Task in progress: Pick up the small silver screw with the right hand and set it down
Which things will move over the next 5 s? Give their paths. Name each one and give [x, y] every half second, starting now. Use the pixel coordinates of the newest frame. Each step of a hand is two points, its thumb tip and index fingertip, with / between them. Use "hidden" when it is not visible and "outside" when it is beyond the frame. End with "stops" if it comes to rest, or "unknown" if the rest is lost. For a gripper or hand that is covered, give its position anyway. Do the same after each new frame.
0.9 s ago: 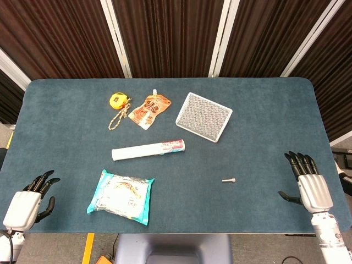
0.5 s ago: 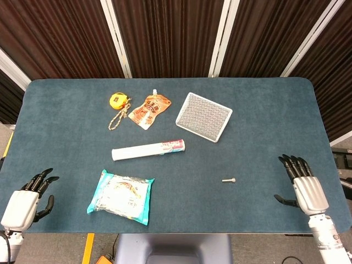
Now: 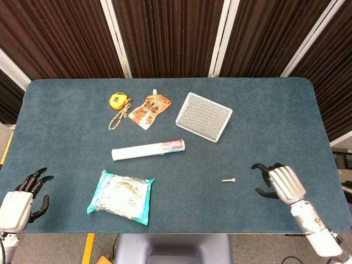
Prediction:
right hand: [256, 189]/[252, 168] [241, 187]/[232, 171] [233, 186]/[227, 176] [231, 187]/[225, 178] [230, 187]/[224, 179] [228, 185]/[226, 181] stops

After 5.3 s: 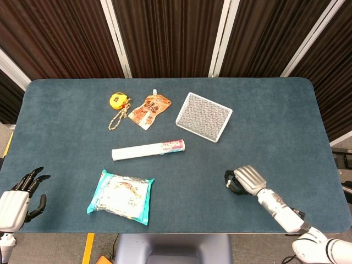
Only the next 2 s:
right hand: [229, 185]/[227, 182] [231, 188]/[229, 183] [233, 188]/[227, 178] [239, 191]/[229, 171] [262, 192]/[256, 163]

